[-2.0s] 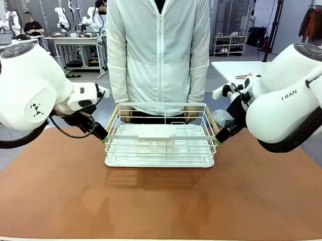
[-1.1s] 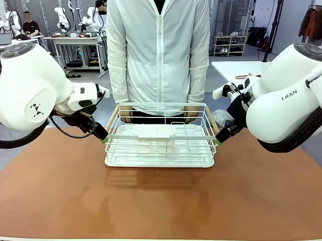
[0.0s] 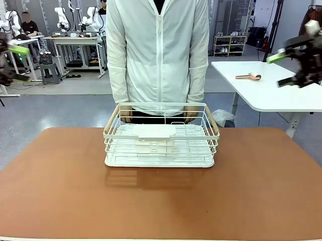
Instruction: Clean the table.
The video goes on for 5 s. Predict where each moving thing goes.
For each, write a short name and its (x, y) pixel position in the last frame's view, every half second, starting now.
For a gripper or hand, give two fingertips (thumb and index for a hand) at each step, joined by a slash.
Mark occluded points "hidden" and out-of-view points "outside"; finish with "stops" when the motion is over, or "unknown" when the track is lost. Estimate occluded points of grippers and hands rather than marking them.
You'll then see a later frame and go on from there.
pink lint roller: (250, 77) (250, 77) (250, 77) (250, 77) (250, 77) (250, 77) (250, 77) (250, 72) (250, 61) (228, 61) (194, 63)
hand on the left: (131, 118)/(129, 124) (131, 118)/(129, 124) (131, 118)/(128, 124) (137, 119)/(134, 124) (148, 120)/(145, 125) (159, 120)/(155, 126) (189, 111)/(184, 116) (194, 108)/(188, 112) (190, 107)/(184, 111) (206, 93)/(202, 98) (195, 67)/(195, 72)
hand on the right: (185, 117)/(186, 124) (184, 117)/(186, 124) (184, 117)/(185, 124) (189, 111)/(191, 116) (200, 100)/(204, 105) (211, 89)/(216, 94) (232, 77)/(240, 78) (239, 73)/(245, 74) (246, 64)/(248, 67) (227, 66)/(226, 70) (203, 66)/(200, 72)
robot's left gripper: (28, 56)/(31, 81) outside outside outside stops
robot's right gripper: (276, 85)/(268, 63) outside outside outside stops

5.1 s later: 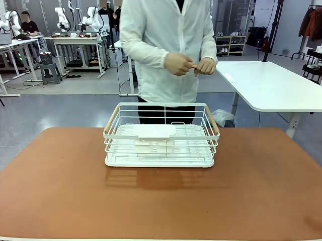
pink lint roller: (187, 64) (171, 69) (185, 77) (222, 78) (233, 84) (245, 89) (244, 90) (241, 90) (242, 90) stops
hand on the left: (192, 61)/(192, 66) (164, 68)/(165, 73) (153, 87)/(154, 93) (145, 106)/(146, 112) (142, 110)/(142, 116) (140, 115)/(138, 121) (137, 116)/(135, 122) stops
hand on the right: (198, 66)/(195, 72) (180, 70)/(182, 75) (188, 73)/(188, 80) (220, 74)/(221, 81) (234, 79)/(233, 86) (247, 84)/(246, 90) stops
robot's right gripper: outside outside outside outside outside outside (298, 96)/(294, 66) (266, 101)/(263, 73) (260, 101)/(257, 74) (256, 96)/(254, 81) (254, 89)/(254, 87)

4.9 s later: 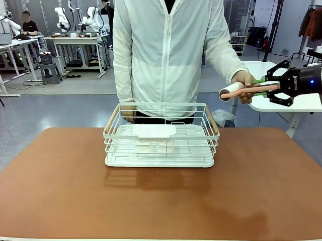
white wire dish rack: (162, 136) (162, 136) (162, 136) (162, 136) (162, 136) (162, 136) (162, 134) (162, 123) (163, 107) (167, 98) (157, 96)
hand on the left: (135, 116)/(133, 123) (135, 116)/(133, 123) (134, 117)/(132, 123) (133, 118)/(131, 124) (127, 118)/(125, 124) (116, 116)/(109, 125) (120, 118)/(109, 126) (122, 108)/(111, 115) (127, 96)/(116, 101) (132, 91)/(123, 95) (125, 88)/(116, 92)
hand on the right: (247, 85)/(243, 91) (248, 85)/(245, 92) (257, 79)/(251, 98) (208, 112)/(210, 120) (196, 118)/(198, 125) (205, 117)/(213, 126) (203, 119)/(215, 127) (202, 110)/(214, 117) (201, 98)/(212, 104) (201, 93)/(211, 98) (192, 93)/(201, 98)

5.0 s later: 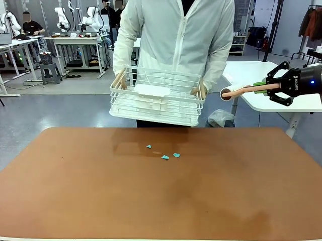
white wire dish rack: (157, 96) (141, 92) (147, 91) (153, 89) (156, 89) (157, 93) (157, 96) (156, 98) (156, 99) (156, 100) (157, 101)
pink lint roller: (245, 91) (242, 90) (233, 102) (223, 113) (214, 123) (207, 130) (199, 138) (196, 143) (190, 148) (166, 149) (140, 149)
blue paper scrap: (177, 155) (177, 155) (177, 155) (177, 155) (177, 155) (177, 155) (177, 155) (177, 155) (173, 154) (154, 150) hidden
hand on the left: (125, 88)/(116, 92) (113, 88)/(105, 91) (117, 87)/(109, 90) (120, 85)/(113, 90) (123, 86)/(116, 91) (125, 90)/(118, 94) (126, 94)/(119, 97) (127, 96)/(119, 98) (126, 97)/(119, 100) (127, 99)/(119, 101) (127, 100)/(119, 102)
hand on the right: (192, 93)/(201, 98) (175, 87)/(183, 92) (180, 86)/(188, 91) (185, 85)/(192, 90) (188, 86)/(195, 90) (188, 89)/(195, 93) (188, 93)/(195, 96) (187, 94)/(195, 97) (187, 95)/(194, 98) stops
robot's right gripper: (255, 91)/(255, 85) (254, 90)/(253, 84) (252, 88)/(249, 84) (224, 113)/(220, 110) (226, 110)/(223, 108) (214, 120)/(211, 118) (208, 131)/(205, 128) (207, 138)/(204, 135) (204, 143)/(201, 140) (187, 145)/(184, 141) (152, 145)/(149, 142)

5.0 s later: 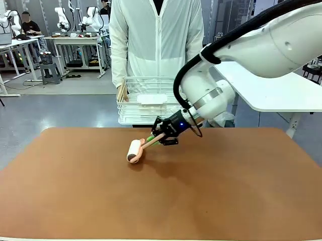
white wire dish rack: (157, 101) (157, 101) (157, 101) (158, 101) (158, 101) (159, 101) (159, 101) (161, 97) (162, 94) (160, 116) (162, 134)
pink lint roller: (140, 149) (133, 148) (138, 137) (208, 115) (265, 130) stops
blue paper scrap: hidden (130, 138) hidden hidden (251, 124) stops
hand on the left: (127, 100)/(119, 102) (127, 101)/(119, 102) (127, 101)/(119, 102) (128, 101)/(120, 102) (128, 100)/(120, 102) (128, 100)/(120, 102) (129, 99)/(121, 101) (128, 94)/(121, 96) (127, 88)/(120, 92) (118, 106)/(110, 112) (116, 118)/(107, 128)
hand on the right: (188, 97)/(195, 100) (188, 97)/(196, 100) (188, 97)/(196, 100) (189, 97)/(196, 100) (189, 97)/(197, 100) (189, 97)/(197, 100) (190, 97)/(198, 100) (191, 94)/(200, 96) (198, 88)/(205, 92) (200, 103)/(209, 111) (203, 118)/(220, 128)
robot's right gripper: (152, 145)/(149, 142) (143, 145)/(140, 141) (150, 130)/(147, 126) (222, 109)/(218, 106) (273, 118)/(267, 116) stops

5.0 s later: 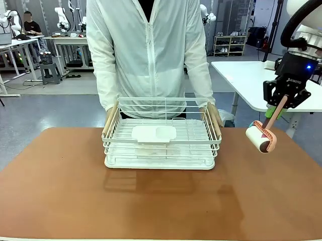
pink lint roller: (265, 130) (265, 130) (265, 130) (265, 130) (256, 125) (247, 120) (256, 119) (272, 135) (267, 137) (267, 139) (266, 141)
blue paper scrap: hidden hidden hidden hidden hidden (244, 124) (257, 124) hidden hidden hidden hidden
hand on the left: (116, 118)/(107, 128) (109, 114)/(103, 124) (137, 115)/(134, 119) (146, 115)/(143, 120) (135, 114)/(132, 119) (124, 113)/(121, 118) (115, 113)/(112, 119) (129, 111)/(126, 117) (135, 112)/(133, 117) stops
hand on the right: (203, 118)/(220, 128) (208, 113)/(215, 124) (207, 111)/(209, 116) (206, 113)/(208, 119) (190, 113)/(192, 118) (174, 113)/(176, 118) (172, 111)/(174, 117) (177, 112)/(179, 118) (186, 111)/(188, 117) (187, 112)/(189, 117) (188, 112)/(190, 118)
robot's right gripper: (275, 118)/(269, 117) (275, 118)/(269, 117) (275, 118)/(269, 117) (275, 118)/(269, 117) (270, 115)/(264, 113) (255, 112)/(251, 108) (262, 118)/(261, 113) (279, 133)/(278, 129) (265, 135)/(262, 119) (269, 126)/(266, 110) (274, 117)/(269, 101)

